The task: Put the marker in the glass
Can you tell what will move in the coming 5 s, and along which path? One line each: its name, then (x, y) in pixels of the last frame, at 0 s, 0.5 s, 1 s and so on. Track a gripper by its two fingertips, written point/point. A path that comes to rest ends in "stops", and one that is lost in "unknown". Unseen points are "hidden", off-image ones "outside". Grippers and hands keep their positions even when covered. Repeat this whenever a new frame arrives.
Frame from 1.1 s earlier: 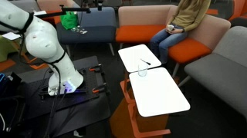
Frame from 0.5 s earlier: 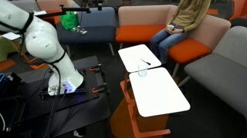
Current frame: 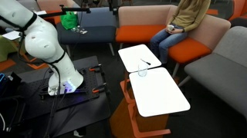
gripper: (115, 15)/(111, 11) (132, 30)/(124, 28) (139, 33)/(129, 32) (140, 32)/(129, 32) (141, 34)/(130, 34) (146, 46)/(137, 48) (147, 50)/(142, 54) (145, 53)/(142, 57) (145, 55)/(141, 60) (145, 59)/(142, 63) (145, 60)/(143, 62)

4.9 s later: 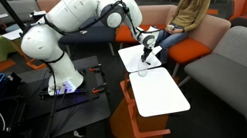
black and white marker: (146, 62) (146, 62) (146, 62) (146, 62) (146, 62) (146, 57) (148, 54) (147, 53) (145, 54) hidden hidden
gripper: (145, 60)/(143, 62) (144, 61)/(144, 61) (145, 60)/(143, 62) (146, 60)/(143, 62) (145, 61)/(144, 62) (145, 56)/(144, 57) (147, 52)/(147, 53) (147, 51)/(146, 52) (145, 53)/(144, 54) (140, 56)/(139, 56) (140, 59)/(139, 59)

